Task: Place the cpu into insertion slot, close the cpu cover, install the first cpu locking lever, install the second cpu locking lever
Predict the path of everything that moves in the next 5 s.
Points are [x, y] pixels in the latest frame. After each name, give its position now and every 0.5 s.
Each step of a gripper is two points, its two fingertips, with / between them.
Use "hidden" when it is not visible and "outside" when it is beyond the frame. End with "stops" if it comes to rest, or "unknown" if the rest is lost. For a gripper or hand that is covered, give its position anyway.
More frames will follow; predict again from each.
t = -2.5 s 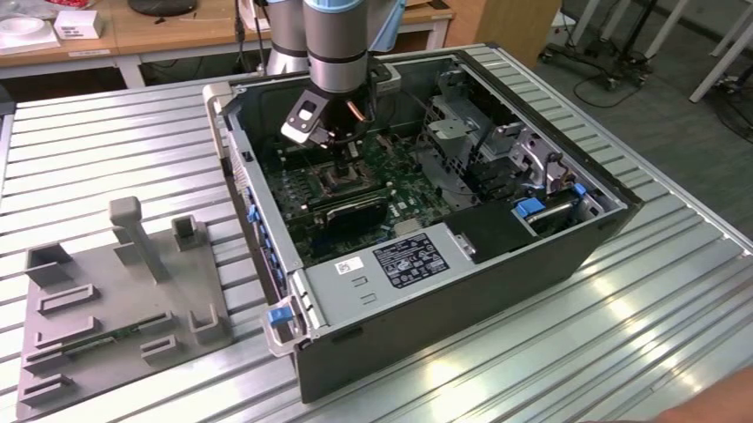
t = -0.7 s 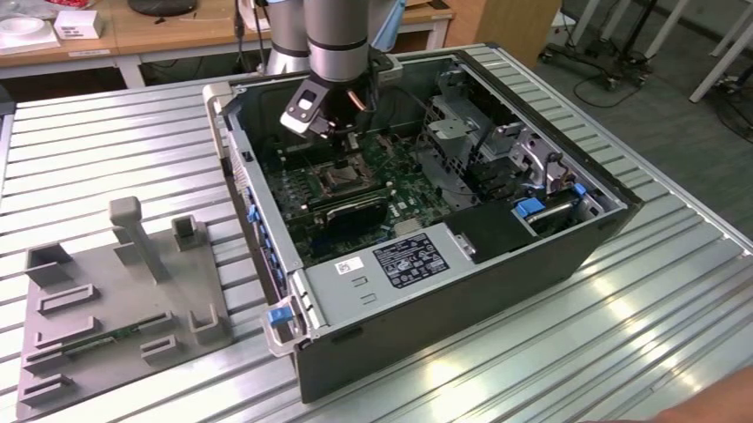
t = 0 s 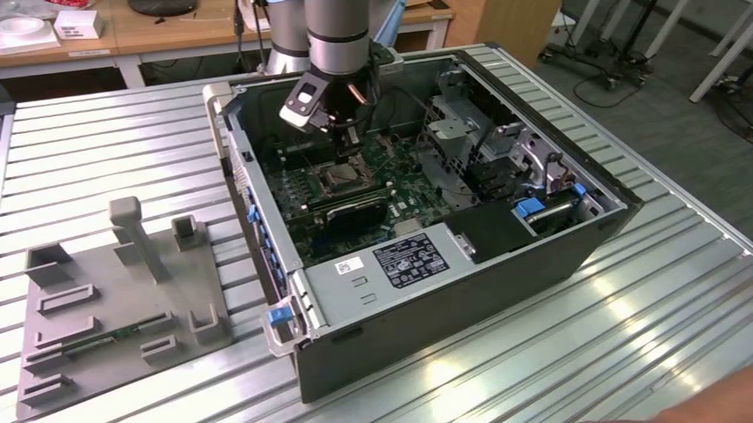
gripper: [344, 165]/[343, 164] [344, 163]/[344, 163] [344, 162]/[344, 162] [344, 162]/[344, 162] [344, 162]/[344, 162] [344, 159]/[344, 159] [344, 154]/[344, 154] [344, 150]/[344, 150] [344, 149]/[344, 149] [347, 148]/[347, 148] [352, 146]/[352, 146]

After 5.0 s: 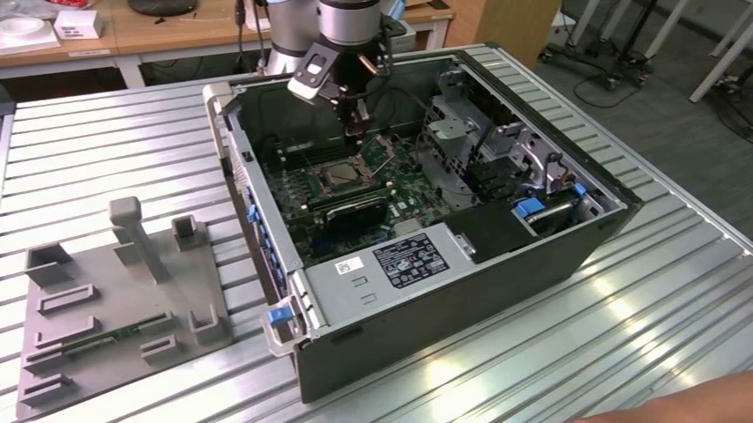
gripper: [352, 146]/[352, 146] [359, 143]/[359, 143] [366, 140]/[366, 140] [371, 138]/[370, 138] [374, 137]/[373, 137] [377, 134]/[377, 134] [380, 132]/[380, 131] [386, 129]/[386, 129] [390, 128]/[390, 128] [397, 127]/[397, 126] [400, 126]/[399, 126]

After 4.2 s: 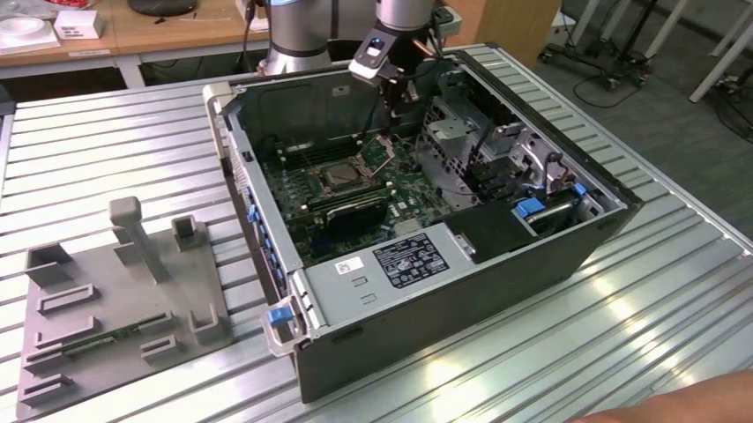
gripper: [393, 127]/[393, 127] [398, 126]/[398, 126] [401, 127]/[401, 126] [404, 128]/[404, 128] [407, 131]/[406, 131] [407, 135]/[407, 135] [407, 138]/[407, 138] stops

